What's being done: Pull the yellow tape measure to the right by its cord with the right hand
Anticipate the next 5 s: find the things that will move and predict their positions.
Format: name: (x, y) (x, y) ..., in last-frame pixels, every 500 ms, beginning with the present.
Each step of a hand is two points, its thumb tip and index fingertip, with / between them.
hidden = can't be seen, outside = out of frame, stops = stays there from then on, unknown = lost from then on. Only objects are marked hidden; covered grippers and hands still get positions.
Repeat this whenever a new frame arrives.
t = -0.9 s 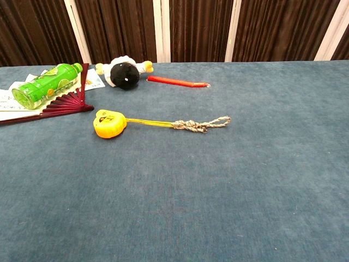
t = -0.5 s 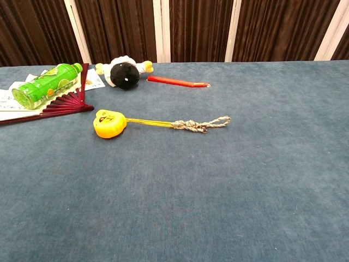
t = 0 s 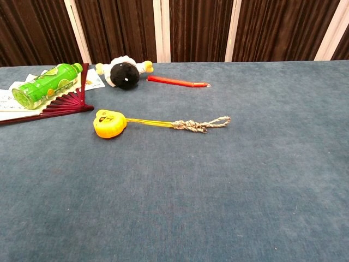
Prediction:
yellow tape measure with cord: (111, 124) (111, 124) (111, 124) (111, 124) (111, 124) (111, 124) (111, 124) (111, 124) (111, 124) (112, 124) (127, 128)
five-fingered robot hand: outside (276, 96)/(268, 77) (245, 110)/(239, 95) (222, 118)/(221, 111) (222, 122)/(222, 116) (220, 121)/(220, 116) (221, 121)/(220, 116) (222, 121)/(222, 118) (223, 123)/(224, 120) (227, 115)/(228, 112) (249, 110)/(250, 107)

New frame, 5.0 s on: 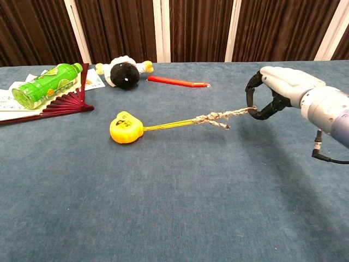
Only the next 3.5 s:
yellow tape measure with cord: (127, 128) (163, 137) (219, 139) (265, 131) (300, 124) (311, 121) stops
five-fingered robot hand: (249, 110)/(250, 107) (281, 98)/(282, 94) (320, 73)/(322, 69) outside outside outside outside outside

